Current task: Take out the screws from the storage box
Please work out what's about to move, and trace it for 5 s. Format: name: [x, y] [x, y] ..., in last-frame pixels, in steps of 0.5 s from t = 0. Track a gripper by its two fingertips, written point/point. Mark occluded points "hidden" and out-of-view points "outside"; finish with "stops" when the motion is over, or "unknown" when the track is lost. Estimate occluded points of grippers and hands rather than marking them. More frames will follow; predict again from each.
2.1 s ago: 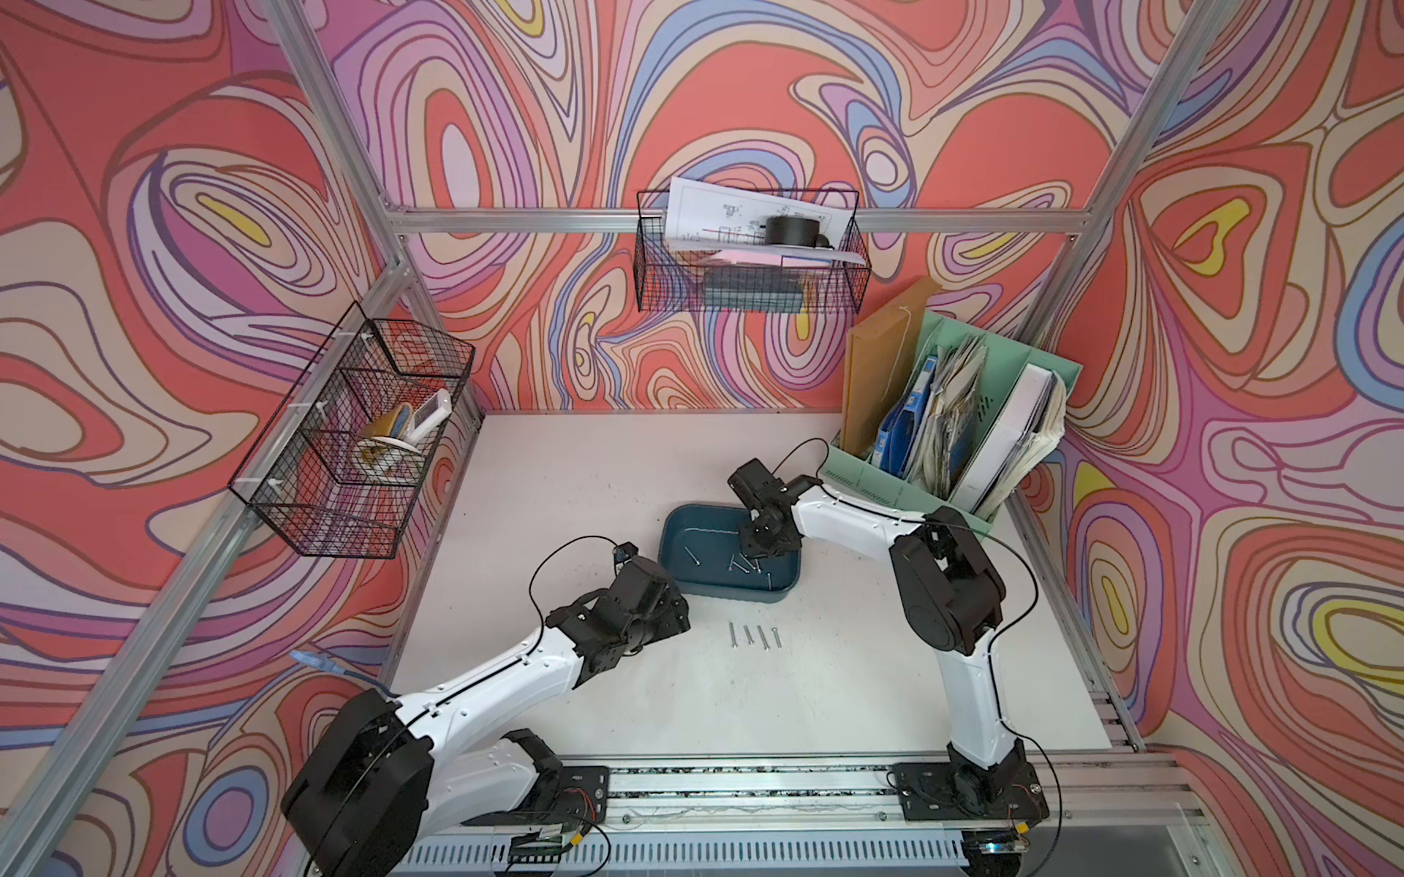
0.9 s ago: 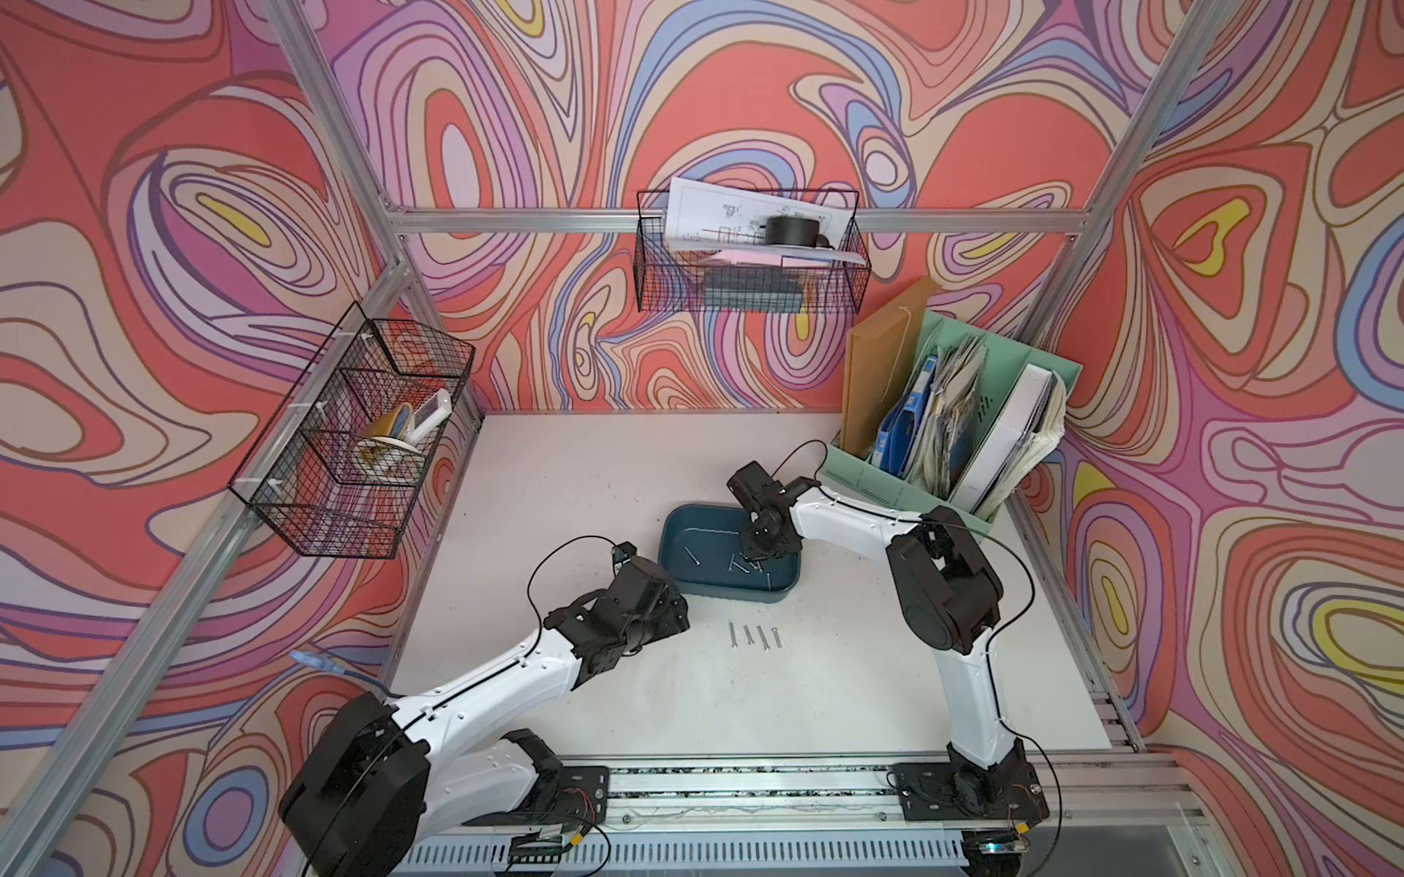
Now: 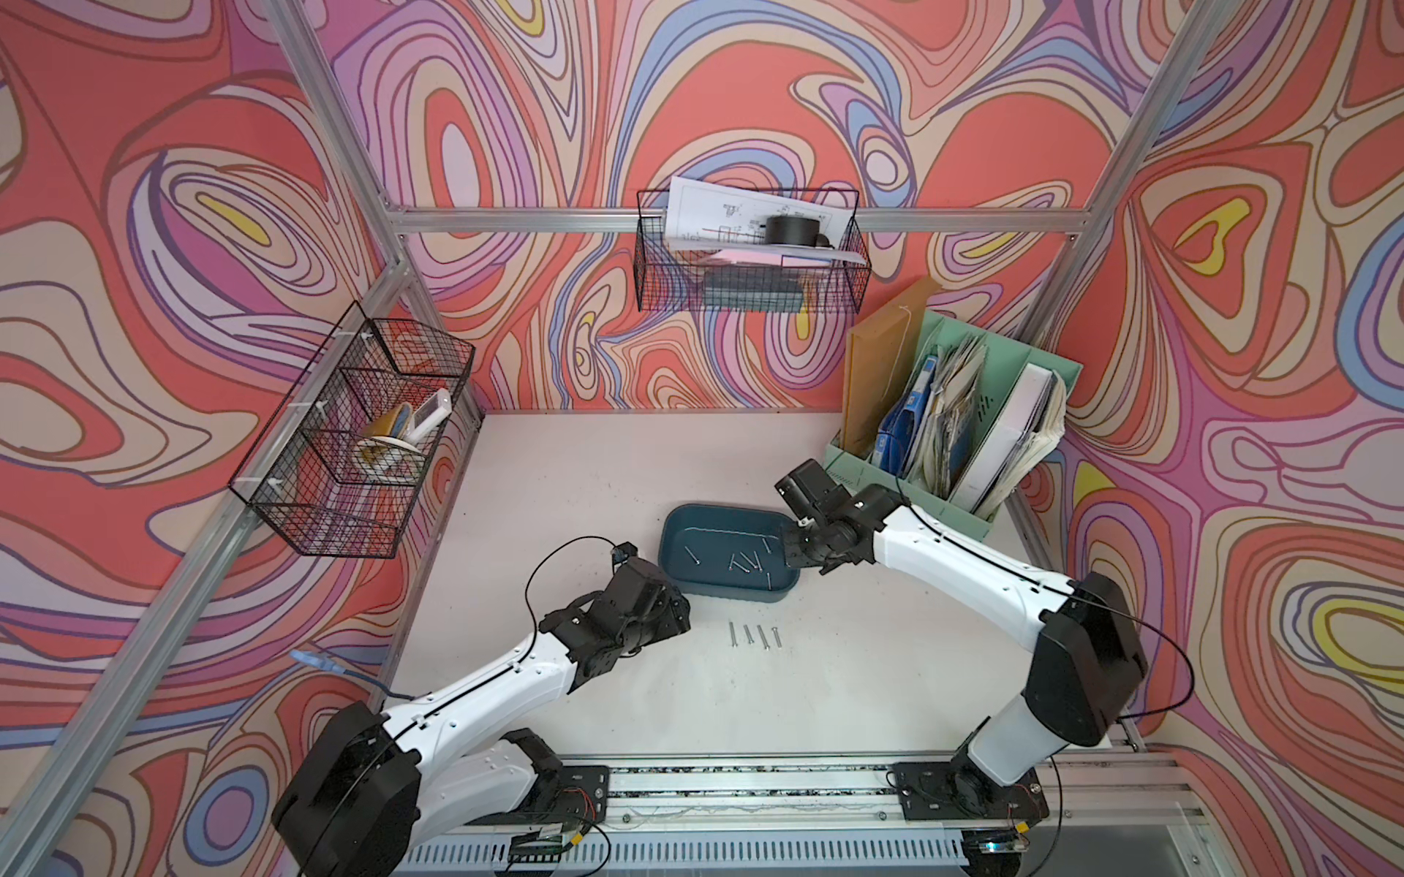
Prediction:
right gripper: [790, 559]/[796, 563] [796, 634]/[803, 638] [785, 638]/[794, 642] [783, 623]/[794, 629] [765, 550]/[779, 556] [754, 548]/[770, 553] [753, 553]/[767, 555] [755, 555]/[766, 555] [752, 553]/[761, 555] [755, 539]/[763, 542] [802, 572]/[809, 576]

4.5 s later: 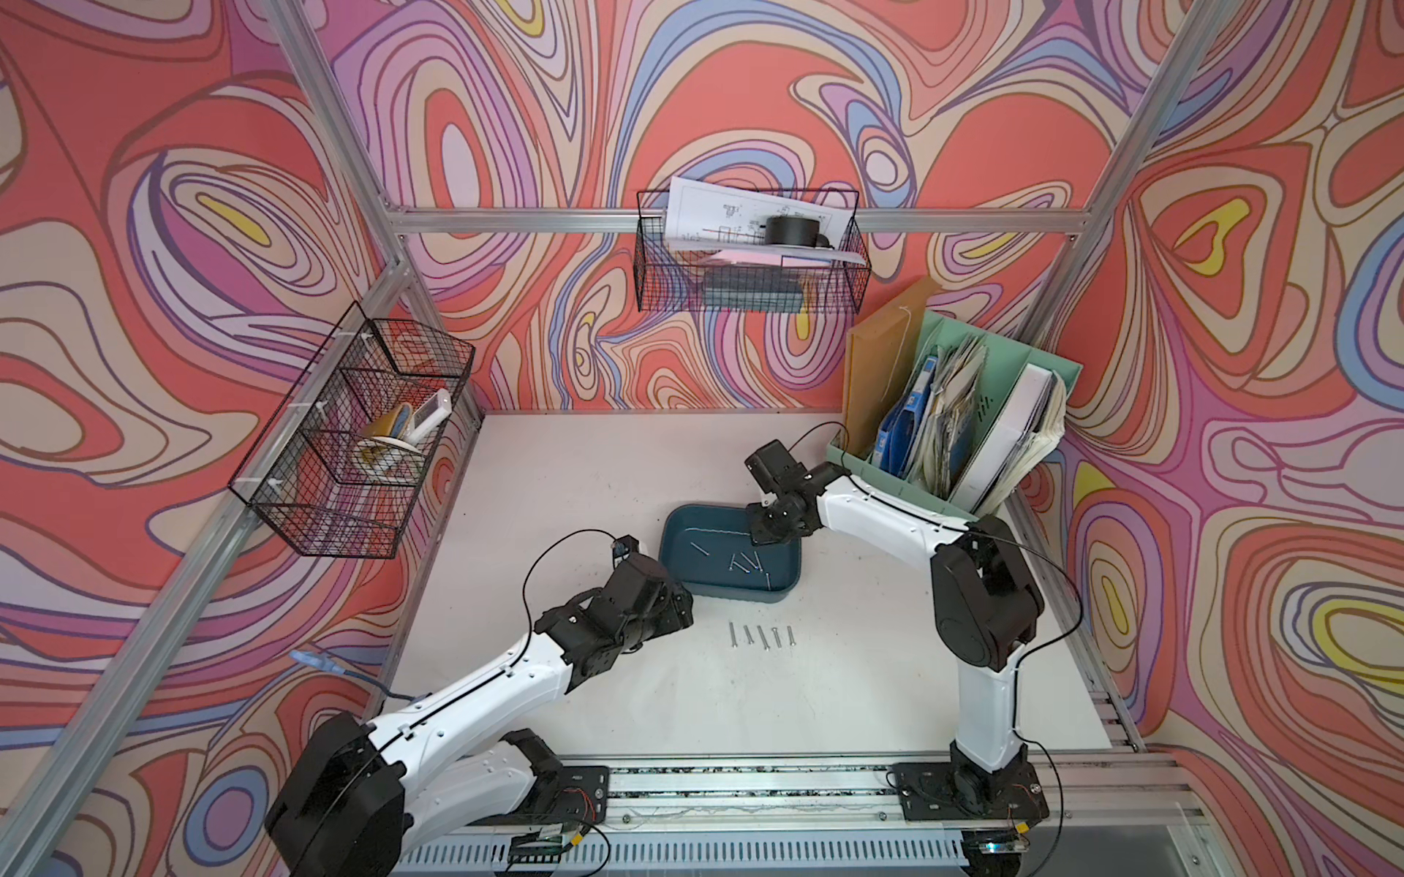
left gripper: [693, 605]/[689, 623] [702, 594]/[698, 612] [719, 564]/[712, 581] [726, 557]/[716, 570] [722, 546]/[708, 553] [714, 543]/[699, 547] [706, 550]/[691, 550] stops
right gripper: [755, 539]/[763, 542] [802, 572]/[809, 576] [815, 620]/[822, 624] [807, 631]/[816, 636] [806, 623]/[816, 629] [809, 611]/[820, 618] [814, 603]/[825, 610] stops

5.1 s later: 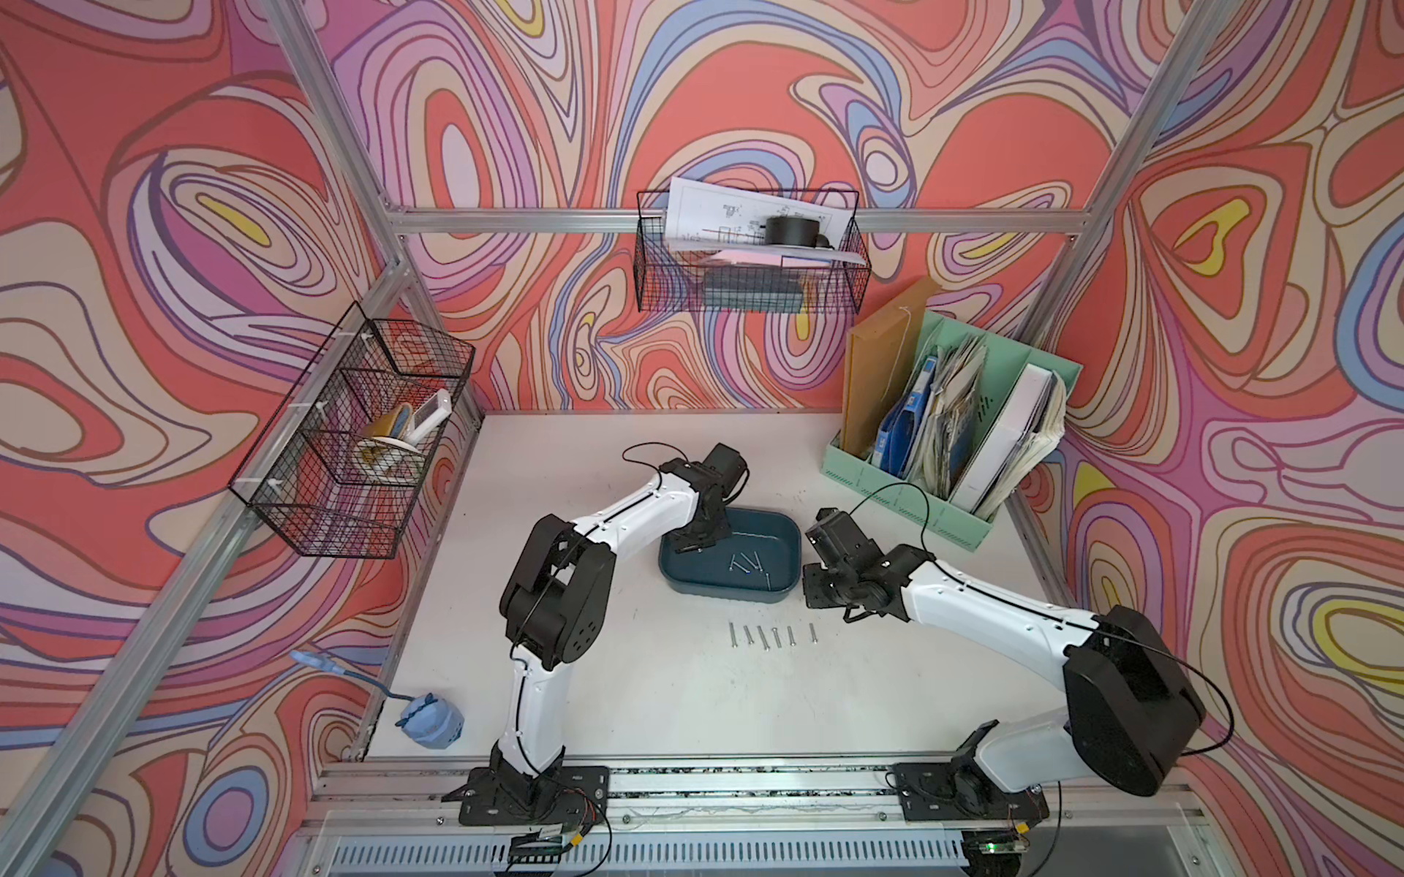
left gripper: [695, 548]/[687, 548] [691, 559]/[682, 559] [686, 608]/[678, 608] [711, 638]/[702, 638] [723, 640]/[713, 640] [725, 634]/[712, 636] [721, 608]/[708, 616] [686, 578]/[676, 591] [662, 568]/[653, 582] stops
right gripper: [805, 599]/[816, 605] [803, 596]/[814, 603] [809, 591]/[819, 597] [812, 588]/[823, 595] [816, 590]/[827, 596] [816, 590]/[827, 596] [809, 577]/[820, 583] [777, 556]/[789, 563] [751, 556]/[765, 561] stops

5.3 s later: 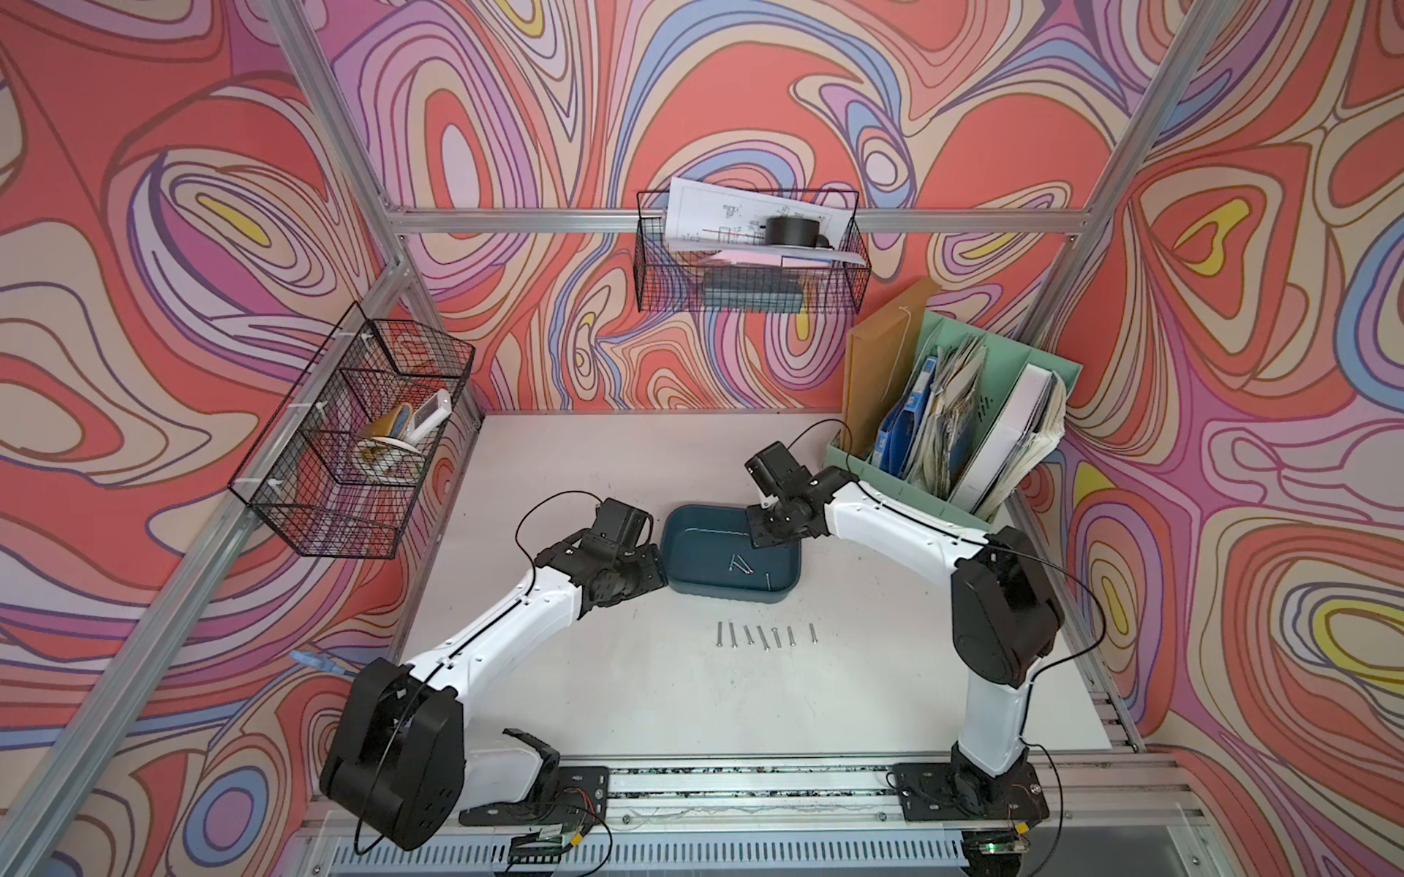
left gripper: [665, 574]/[656, 590] [665, 577]/[656, 593] [665, 581]/[656, 596] [665, 583]/[656, 599] [665, 581]/[656, 597] [665, 549]/[656, 567] [661, 532]/[653, 552] [657, 537]/[650, 557] [653, 547]/[647, 567] stops
right gripper: [755, 542]/[763, 546] [803, 573]/[810, 577] [812, 608]/[820, 612] [817, 623]/[827, 628] [798, 553]/[809, 560] [761, 540]/[775, 545] [745, 546]/[760, 551] [740, 554]/[755, 558] [733, 560]/[748, 563] stops

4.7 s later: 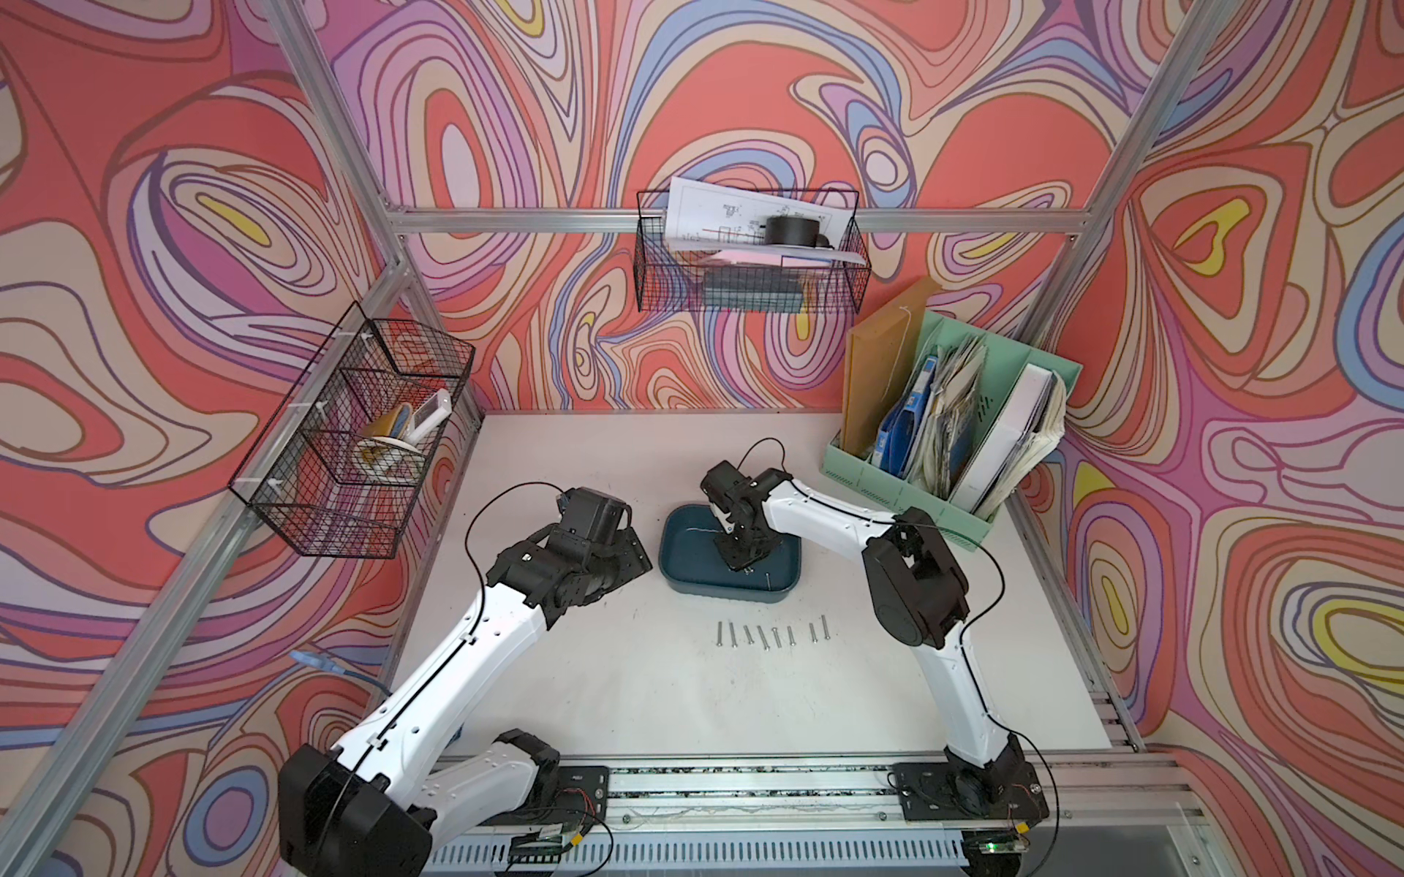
right gripper: [733, 566]/[746, 568] [739, 565]/[752, 566] [745, 564]/[758, 564] [750, 561]/[763, 561] [754, 556]/[766, 556] [758, 551]/[769, 551] [759, 550]/[770, 550] [759, 550]/[770, 550] [759, 550]/[768, 550] [773, 550]/[782, 552] [794, 550]/[803, 555]

